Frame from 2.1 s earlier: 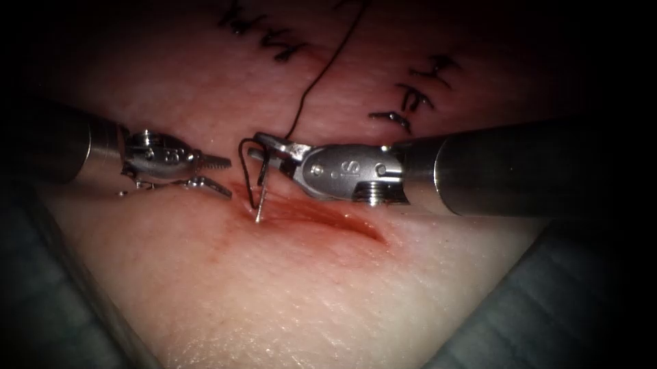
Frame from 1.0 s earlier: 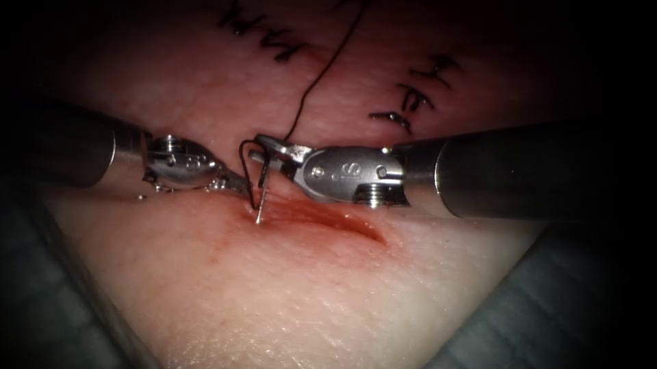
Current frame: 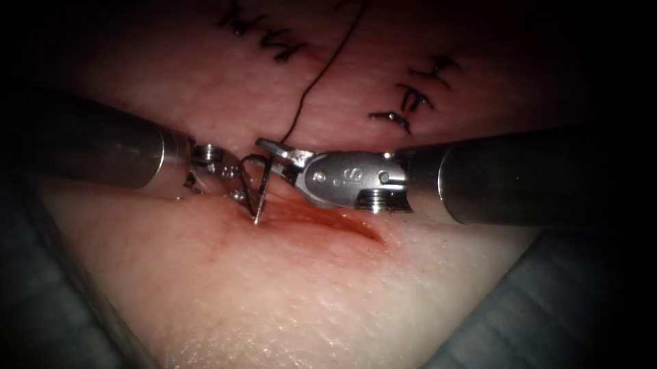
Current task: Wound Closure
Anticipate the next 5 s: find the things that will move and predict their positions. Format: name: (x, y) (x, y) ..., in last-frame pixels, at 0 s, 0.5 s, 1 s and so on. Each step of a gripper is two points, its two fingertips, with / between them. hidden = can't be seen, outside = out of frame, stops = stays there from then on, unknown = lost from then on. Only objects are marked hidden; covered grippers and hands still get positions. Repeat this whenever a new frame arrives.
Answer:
curved suture needle: (263, 193) (261, 193) (262, 184) (258, 184) (253, 186) (256, 184) (264, 176) (267, 167) (272, 160) stops
black suture thread: (295, 121) (292, 121) (292, 118) (291, 118) (291, 120) (294, 119) (298, 116) (297, 109) (297, 104) (296, 99) (295, 94)
left gripper: (260, 206)/(256, 213) (260, 209)/(254, 217) (259, 209)/(253, 216) (255, 206)/(247, 215) (251, 203)/(240, 214) (240, 184)/(232, 205) (228, 168)/(225, 201) (228, 204)/(227, 227) (227, 219)/(227, 239) (220, 232)/(221, 244) (222, 235)/(221, 246)
right gripper: (257, 141)/(253, 157) (262, 143)/(256, 157) (272, 132)/(265, 146) (266, 137)/(260, 151) (256, 147)/(251, 160) (258, 148)/(254, 160) (267, 141)/(262, 154) (271, 128)/(263, 143) (275, 123)/(268, 134) (272, 117)/(266, 126) (273, 110)/(266, 120)

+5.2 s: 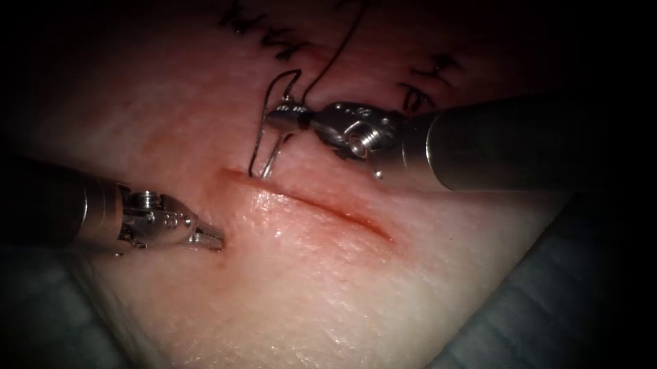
curved suture needle: (273, 155) (275, 146) (274, 143) (268, 151) (261, 159) (250, 171) (235, 181) (235, 183) (248, 182) (258, 183) (272, 167)
black suture thread: (295, 92) (295, 89) (294, 88) (292, 92) (290, 95) (284, 99) (275, 101) (275, 101) (282, 100) (288, 101) (301, 98)
right gripper: (273, 108)/(266, 118) (266, 110)/(262, 117) (259, 116)/(257, 121) (253, 126)/(252, 131) (246, 137)/(245, 142) (232, 154)/(231, 159) (218, 176)/(218, 181) (220, 180)/(220, 186) (222, 184)/(222, 189) (234, 189)/(232, 195) (270, 174)/(250, 204)

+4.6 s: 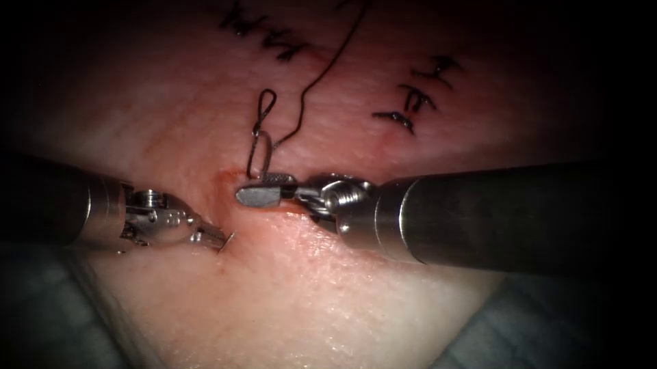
curved suture needle: (260, 183) (272, 167) (273, 167) (273, 167) (272, 167) (270, 167) (263, 171) (251, 185) (241, 197) (238, 201) (234, 203)
black suture thread: (289, 101) (301, 98) (301, 98) (301, 98) (301, 98) (300, 97) (297, 98) (298, 108) (295, 116) stops
right gripper: (237, 191)/(235, 197) (274, 168)/(255, 198) (296, 135)/(276, 168) (298, 112)/(277, 146) (282, 107)/(269, 128) (270, 106)/(264, 114) (258, 111)/(255, 117) (249, 142)/(248, 148) (241, 168)/(241, 173) (235, 178)/(236, 183) (232, 175)/(233, 180)

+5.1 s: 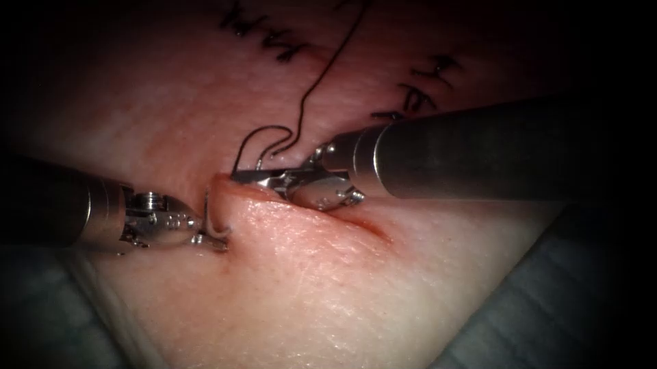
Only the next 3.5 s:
curved suture needle: (233, 203) (242, 205) (255, 191) (257, 191) (257, 191) (257, 189) (255, 185) (251, 182)
left gripper: (227, 240)/(226, 250) (230, 231)/(228, 244) (231, 208)/(226, 249) (235, 202)/(225, 246) (248, 192)/(233, 244) (261, 206)/(249, 235) (267, 207)/(261, 221) (266, 204)/(260, 216)
right gripper: (231, 174)/(232, 179) (237, 164)/(236, 169) (257, 169)/(255, 175) (293, 168)/(285, 178) (334, 163)/(313, 196) (337, 166)/(320, 204) (336, 170)/(319, 210) (333, 170)/(316, 210)

